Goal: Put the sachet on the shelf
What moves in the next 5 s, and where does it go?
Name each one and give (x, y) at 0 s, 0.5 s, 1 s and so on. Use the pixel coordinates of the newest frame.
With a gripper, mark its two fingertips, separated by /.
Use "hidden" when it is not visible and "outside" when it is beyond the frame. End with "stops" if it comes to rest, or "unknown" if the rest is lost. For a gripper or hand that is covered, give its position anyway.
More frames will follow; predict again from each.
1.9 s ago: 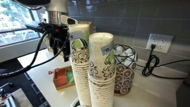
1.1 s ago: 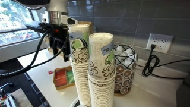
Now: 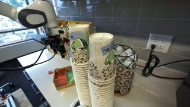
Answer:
small red sachet: (52, 72) (52, 72) (52, 72) (52, 72) (52, 72) (52, 72) (52, 72) (53, 71) (54, 71) (58, 67) (61, 63)
gripper: (63, 58)/(57, 54) (61, 61)/(54, 57) (51, 69)/(46, 64) (53, 66)/(47, 61) (54, 67)/(49, 62) (56, 70)/(50, 66) (57, 72)/(52, 68) (57, 71)/(55, 70) (57, 69)/(57, 69) (61, 65)/(61, 65) (63, 62)/(63, 62)

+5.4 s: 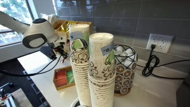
gripper: (66, 58)/(66, 58) (70, 52)/(69, 52) (70, 49)/(70, 49) (72, 46)/(72, 46) (73, 44)/(73, 44) (75, 44)/(75, 44) (76, 43)/(76, 43) (77, 44)/(75, 44) (77, 46)/(70, 43) (77, 46)/(68, 43) (73, 47)/(63, 45)

